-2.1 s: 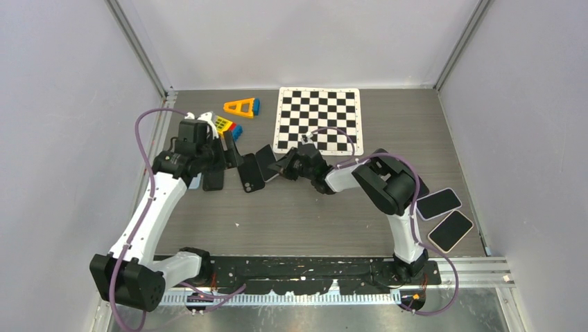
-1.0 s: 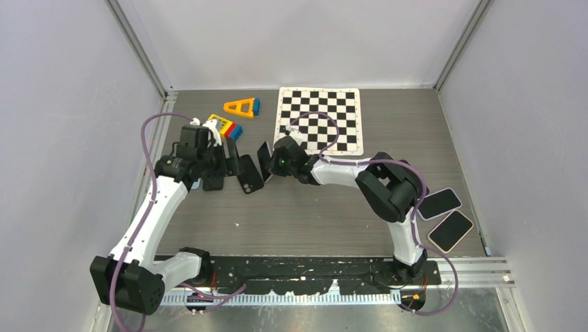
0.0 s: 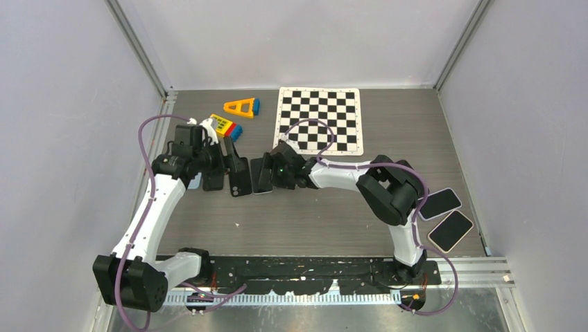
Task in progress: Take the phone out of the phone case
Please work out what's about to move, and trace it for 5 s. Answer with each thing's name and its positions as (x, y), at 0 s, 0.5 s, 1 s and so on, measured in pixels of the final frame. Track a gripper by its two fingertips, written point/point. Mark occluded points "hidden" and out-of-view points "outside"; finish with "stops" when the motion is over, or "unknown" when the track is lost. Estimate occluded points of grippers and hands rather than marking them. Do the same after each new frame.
purple-edged phone in dark case: (408, 180) (408, 180) (408, 180) (402, 181) (388, 183) (389, 183) (390, 183) (387, 182) (346, 180) (298, 178) (278, 176)
robot's left gripper: (225, 171)/(244, 166) (227, 171)/(247, 166) (231, 170)/(253, 166) (235, 171)/(256, 166) (235, 171)/(256, 166) (234, 171)/(255, 166) (234, 171)/(255, 166) (234, 171)/(255, 166) (247, 175)/(264, 167) (259, 163)/(270, 153) (263, 168)/(275, 159)
robot's right gripper: (259, 181)/(278, 185) (293, 166)/(316, 168) (395, 145)/(414, 160) (410, 160)/(421, 180) (383, 180)/(397, 200) (381, 178)/(401, 195) (378, 178)/(399, 191) (377, 178)/(394, 189) (334, 172)/(349, 181) (283, 181)/(299, 182) (267, 177)/(283, 179)

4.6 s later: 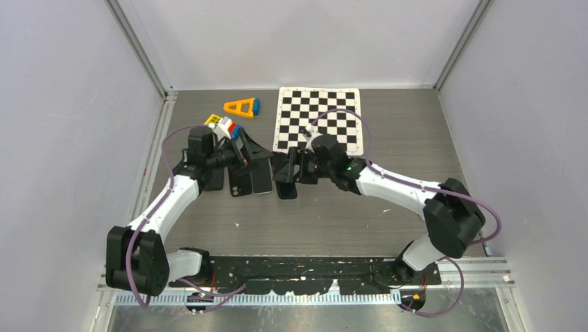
purple-edged phone in dark case: (285, 177) (276, 175) (267, 177) (268, 176) (266, 154) (267, 129) (263, 128) (263, 130) (262, 132) (267, 137) (270, 142)
robot's left gripper: (260, 165)/(272, 154) (265, 170)/(274, 162) (266, 172)/(272, 166) (267, 172)/(269, 170) (269, 148)/(271, 146) (267, 119)/(268, 117) (264, 119)/(264, 117) (263, 121)/(263, 119) (263, 124)/(263, 121) (268, 131)/(268, 128) (271, 134)/(271, 132)
robot's right gripper: (276, 178)/(292, 179) (265, 176)/(280, 178) (257, 179)/(273, 179) (258, 180)/(273, 180) (280, 172)/(295, 173) (275, 164)/(283, 167) (272, 156)/(273, 158) (271, 154)/(273, 155) (268, 157)/(270, 157) (271, 164)/(273, 161) (276, 177)/(283, 171)

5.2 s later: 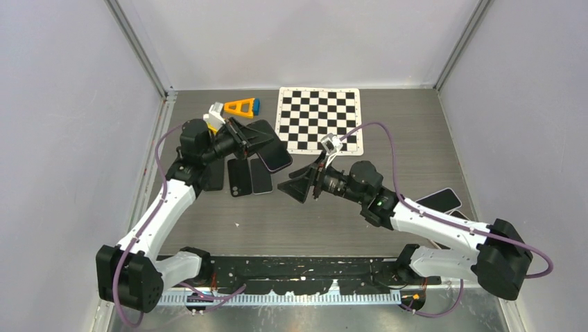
purple-edged phone in dark case: (269, 146) (267, 165) (266, 172) (267, 175) (268, 176) (269, 175) (268, 165) (266, 152) (264, 147) (260, 144) (255, 142)
robot's left gripper: (271, 138)/(272, 136) (275, 159)/(276, 159) (275, 166)/(275, 166) (275, 169)/(275, 169) (279, 170)/(279, 170) (281, 168)/(282, 167) (283, 163)/(284, 160) (275, 145)/(275, 143) (273, 138)/(273, 136) (270, 136)/(270, 134) (263, 133)/(263, 131)
robot's right gripper: (279, 186)/(289, 175) (278, 210)/(284, 198) (273, 209)/(273, 205) (277, 204)/(277, 200) (277, 205)/(276, 203) (279, 202)/(279, 201) (278, 192)/(278, 192) (281, 190)/(286, 178) (278, 167)/(280, 165) (275, 164)/(275, 164) (272, 160)/(272, 160)

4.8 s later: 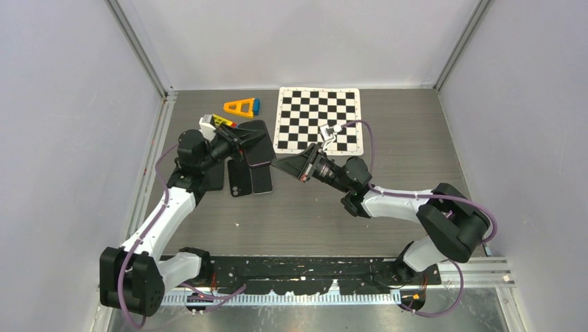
purple-edged phone in dark case: (256, 143) (253, 139) (249, 130) (248, 129) (252, 129) (257, 127) (258, 129) (256, 131) stops
robot's left gripper: (265, 135)/(265, 132) (260, 129)/(259, 127) (255, 119)/(254, 117) (253, 116)/(253, 114) (256, 122)/(254, 119) (266, 117)/(264, 114) (264, 120)/(264, 117) (262, 121)/(261, 118) stops
robot's right gripper: (273, 161)/(273, 161) (271, 156)/(271, 156) (270, 147)/(270, 147) (270, 144)/(270, 144) (268, 144)/(269, 144) (274, 161)/(279, 162) (254, 177)/(261, 172) (251, 159)/(259, 156) (248, 161)/(255, 155) (247, 154)/(250, 153) (247, 154)/(248, 153)

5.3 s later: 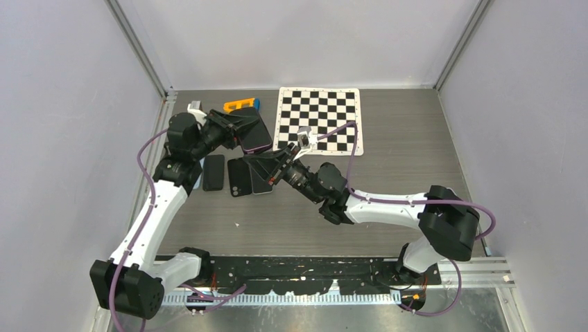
robot's left gripper: (258, 121)/(258, 118) (260, 121)/(260, 118) (265, 128)/(265, 126) (265, 131)/(266, 128) (262, 127)/(262, 124) (264, 127)/(264, 124) (259, 125)/(259, 122) (254, 129)/(254, 126) (253, 132)/(252, 129) stops
robot's right gripper: (248, 155)/(250, 153) (270, 170)/(284, 164) (278, 163)/(286, 156) (268, 170)/(272, 165) (266, 163)/(266, 163) (270, 160)/(270, 161) (272, 181)/(271, 176) (258, 162)/(260, 160) (256, 158)/(256, 158) (254, 156)/(256, 156) (256, 151)/(259, 153)

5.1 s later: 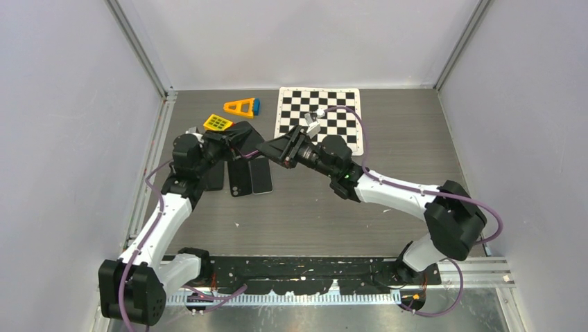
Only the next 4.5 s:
purple-edged phone in dark case: (247, 140) (253, 143) (254, 142) (253, 139) (252, 140) (250, 140) (247, 139) (247, 136) (250, 132) (276, 123)
robot's left gripper: (251, 132)/(250, 129) (259, 135)/(259, 132) (259, 132)/(259, 129) (258, 131)/(257, 128) (256, 131)/(255, 128) (255, 132)/(255, 129) (251, 130)/(251, 127) (252, 130)/(251, 127) (255, 126)/(256, 120) (259, 146)/(267, 141)
robot's right gripper: (259, 145)/(262, 150) (265, 142)/(270, 149) (270, 154)/(271, 153) (265, 170)/(265, 168) (260, 162)/(260, 160) (259, 156)/(260, 156) (258, 150)/(259, 152) (255, 142)/(257, 148) (257, 142)/(257, 143) (283, 133)/(283, 134)

